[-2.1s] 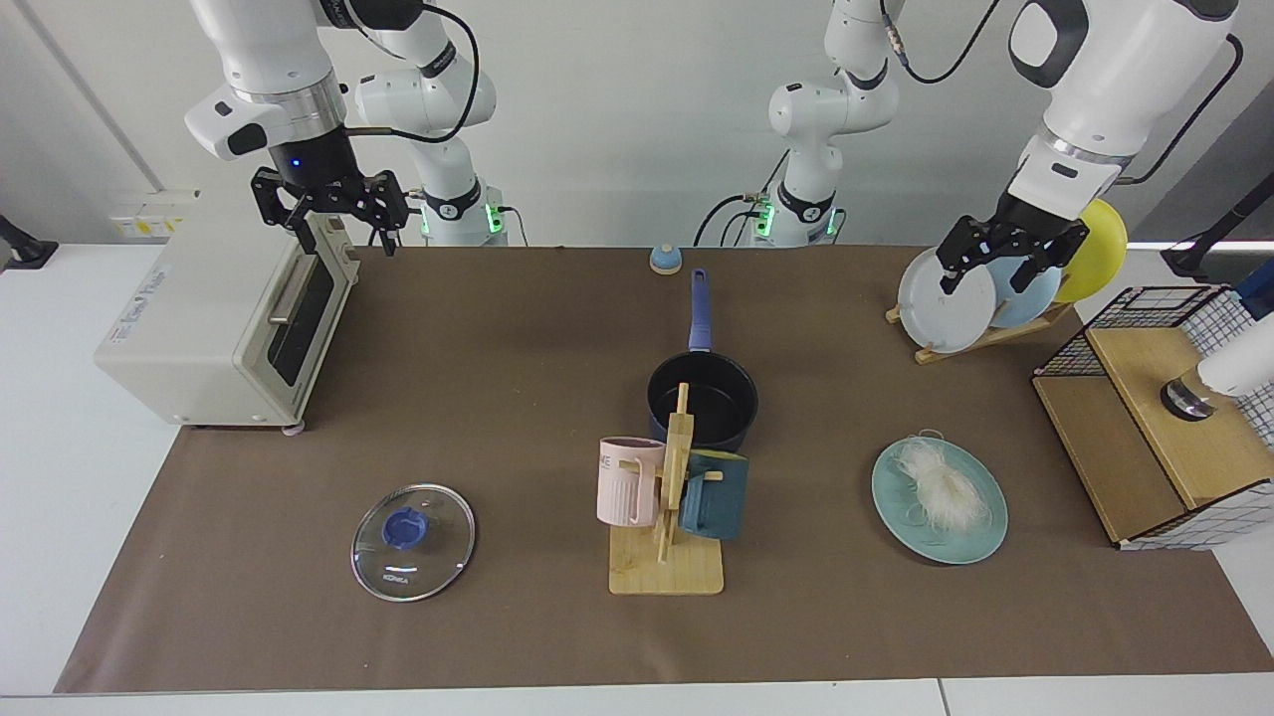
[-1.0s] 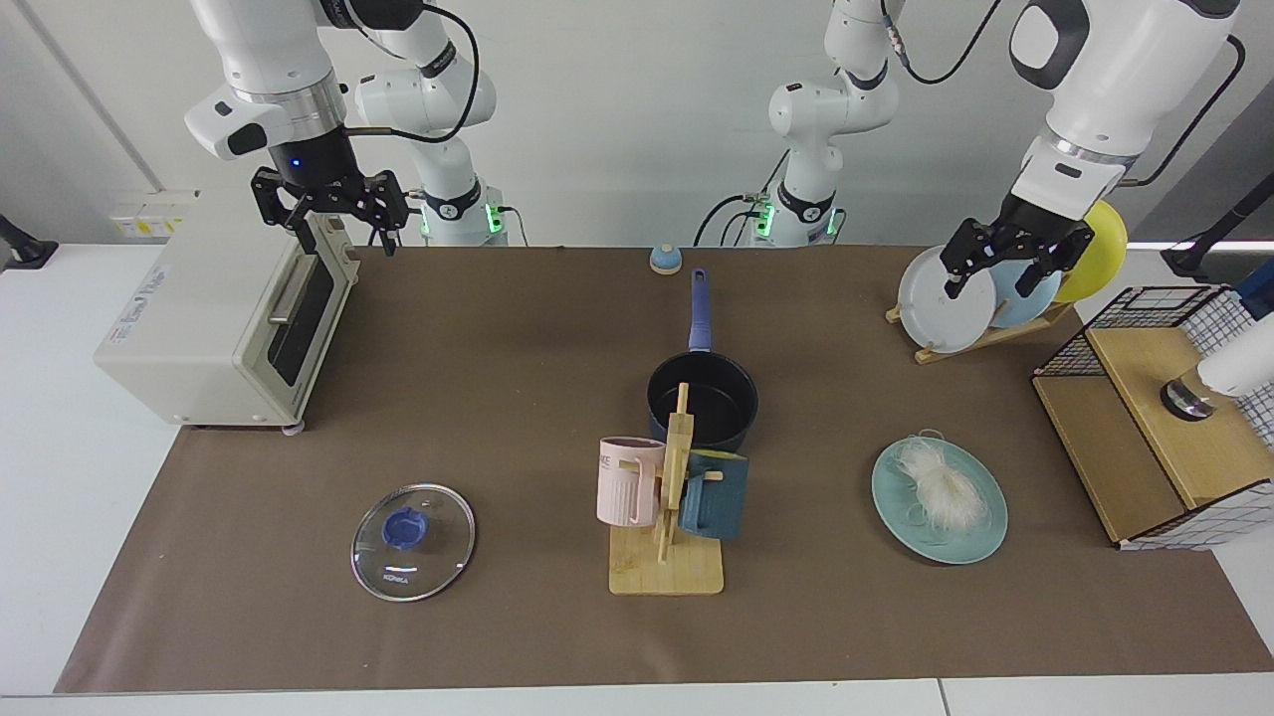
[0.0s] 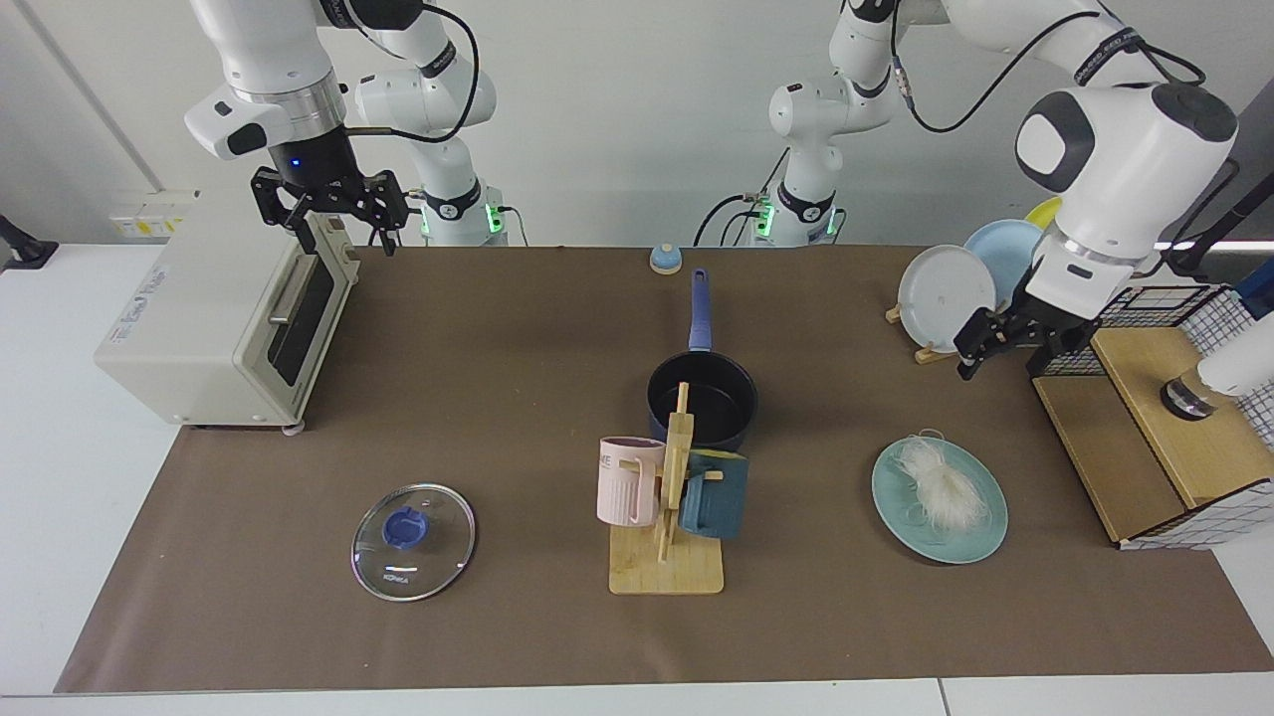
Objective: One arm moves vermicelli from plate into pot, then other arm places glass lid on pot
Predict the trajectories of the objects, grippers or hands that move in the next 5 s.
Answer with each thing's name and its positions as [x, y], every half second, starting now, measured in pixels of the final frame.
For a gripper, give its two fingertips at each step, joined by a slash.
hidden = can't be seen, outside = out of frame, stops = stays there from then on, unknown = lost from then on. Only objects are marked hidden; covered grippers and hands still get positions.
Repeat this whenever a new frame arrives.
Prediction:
white vermicelli bundle: [940, 483] [940, 483] [940, 483] [943, 487] [938, 455] [910, 383] [742, 372] [713, 408] stops
left gripper: [310, 253]/[390, 255] [310, 253]/[390, 255] [310, 253]/[390, 255] [310, 253]/[390, 255] [310, 253]/[390, 255] [310, 253]/[390, 255] [308, 254]/[388, 257] [280, 283]/[363, 287] [300, 419]/[379, 425] [335, 506]/[408, 508] [365, 538]/[424, 539]
right gripper: [965, 378]/[1035, 374] [948, 466]/[1006, 452] [931, 503]/[974, 485] [921, 504]/[946, 488] [916, 460]/[928, 452] [882, 381]/[892, 375] [717, 355]/[727, 354] [685, 388]/[695, 390] [683, 396]/[695, 399] [693, 398]/[715, 406] [799, 343]/[849, 346]

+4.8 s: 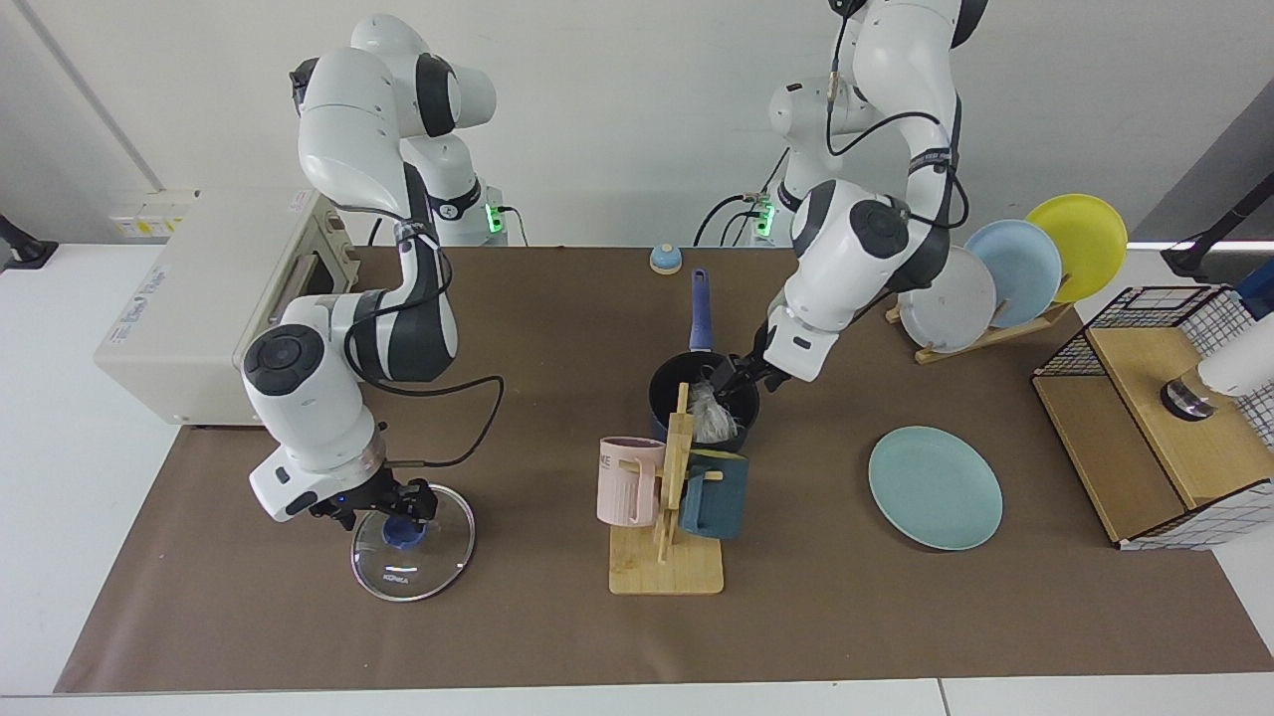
glass lid with blue knob: [412, 541] [410, 541] [416, 530] [482, 438] [558, 368] [643, 366] [671, 386] [689, 389] [702, 391] stops
left gripper: [352, 529]/[422, 531] [379, 546]/[426, 546] [386, 534]/[430, 534] [455, 438]/[500, 438] [534, 365]/[579, 366] [624, 359]/[667, 363] [653, 377]/[695, 381] [672, 379]/[713, 384] [684, 379]/[724, 385] stops
right gripper: [709, 388]/[745, 400] [901, 292]/[967, 286] [920, 286]/[987, 282] stops

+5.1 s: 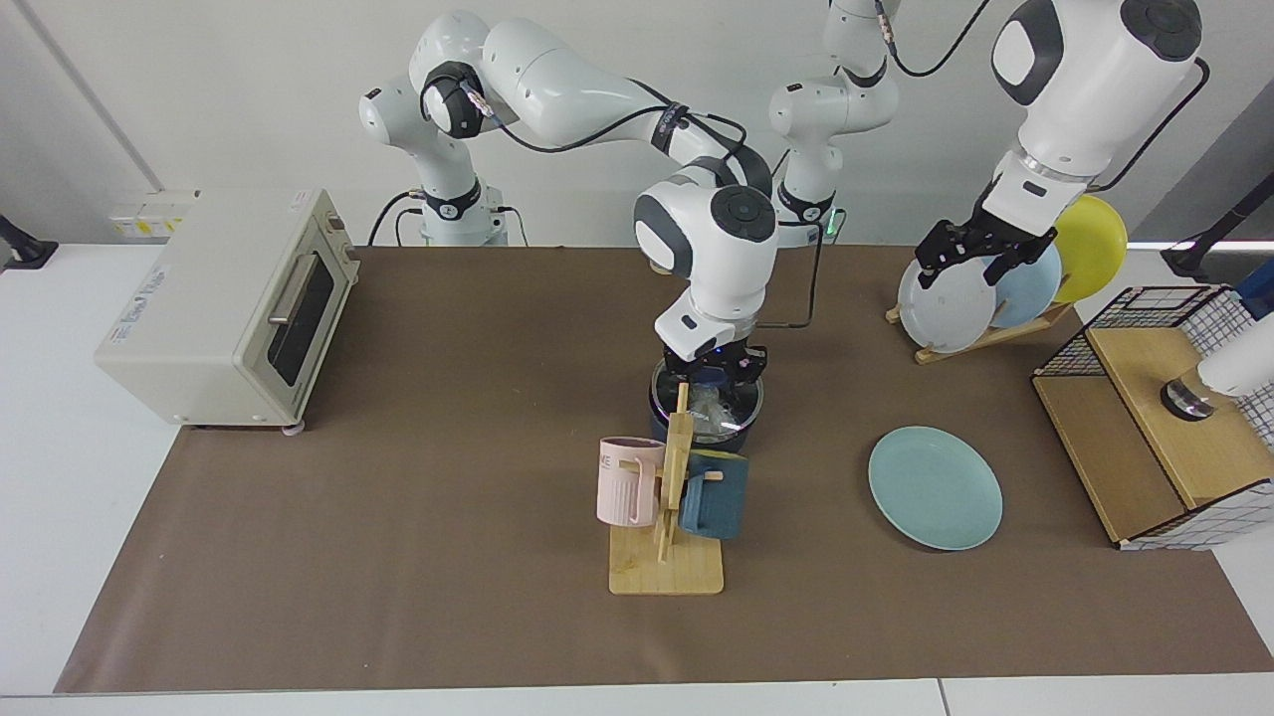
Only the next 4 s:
left gripper: [689, 382]/[731, 388] [687, 382]/[729, 388] [684, 381]/[732, 387] [660, 369]/[722, 376] [641, 362]/[713, 370] [479, 328]/[559, 336] [418, 316]/[498, 324] [359, 309]/[435, 315] [344, 303]/[418, 308]

